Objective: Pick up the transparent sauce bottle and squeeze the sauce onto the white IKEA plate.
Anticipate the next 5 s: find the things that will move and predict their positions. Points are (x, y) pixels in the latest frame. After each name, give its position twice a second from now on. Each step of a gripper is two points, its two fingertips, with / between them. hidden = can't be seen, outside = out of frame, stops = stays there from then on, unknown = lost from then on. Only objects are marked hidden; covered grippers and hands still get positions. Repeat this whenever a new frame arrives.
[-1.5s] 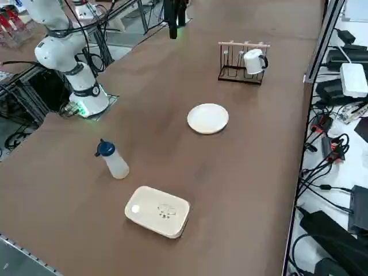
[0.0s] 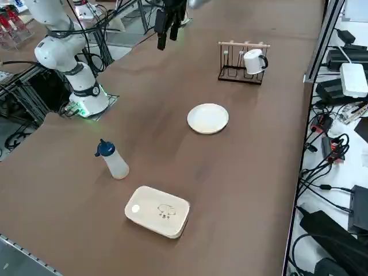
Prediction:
transparent sauce bottle with blue cap: (114, 161) (114, 161) (114, 161) (114, 161) (114, 161) (114, 161) (114, 161) (113, 161) (112, 160) (132, 145) (153, 131)
gripper: (161, 49)/(173, 40) (154, 62)/(170, 62) (151, 63)/(169, 76) (140, 74)/(156, 93) (131, 98)/(144, 117) (127, 127)/(138, 144) (120, 137)/(129, 153) (110, 146)/(119, 162) (101, 152)/(109, 167) (104, 157)/(109, 165) (133, 140)/(139, 146)

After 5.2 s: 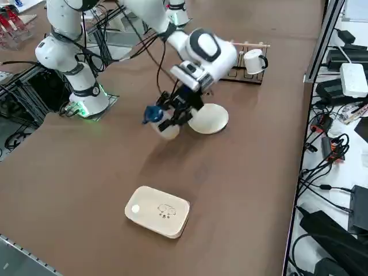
transparent sauce bottle with blue cap: (163, 123) (175, 107) (187, 91) (198, 75) (201, 79) (204, 82) (204, 80) (205, 85) (206, 90) (204, 93) (200, 96)
gripper: (152, 123)/(158, 130) (169, 106)/(177, 112) (183, 89)/(190, 94) (191, 81)/(198, 86) (195, 83)/(202, 86) (200, 88)/(206, 90) (200, 87)/(206, 88) (200, 91)/(207, 92) (201, 95)/(207, 95) (200, 102)/(207, 101) (195, 104)/(202, 104)

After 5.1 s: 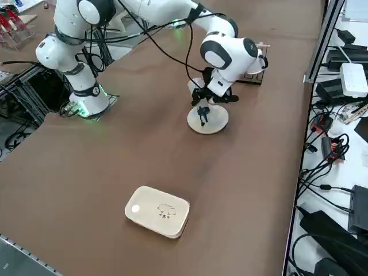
transparent sauce bottle with blue cap: (200, 97) (193, 93) (194, 91) (199, 89) (203, 87) (206, 87) (206, 90) (199, 94) (192, 98) (180, 106) (156, 127)
gripper: (194, 104)/(201, 104) (187, 101)/(193, 100) (186, 90)/(193, 89) (190, 88)/(197, 87) (197, 91)/(204, 91) (202, 96)/(208, 96) (205, 96)/(212, 97) (204, 94)/(212, 97) (197, 88)/(205, 91) (169, 109)/(175, 114) (131, 139)/(136, 145)

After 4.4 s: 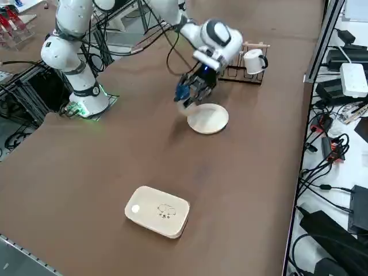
transparent sauce bottle with blue cap: (186, 101) (162, 122) (137, 142) (113, 163) stops
gripper: (178, 100)/(185, 105) (140, 131)/(144, 137) (113, 155)/(116, 161) (102, 161)/(106, 167) (102, 160)/(106, 167) (106, 152)/(116, 168) (118, 146)/(128, 161) (154, 125)/(166, 140) (168, 113)/(185, 128) (177, 107)/(195, 117) (180, 86)/(200, 91)

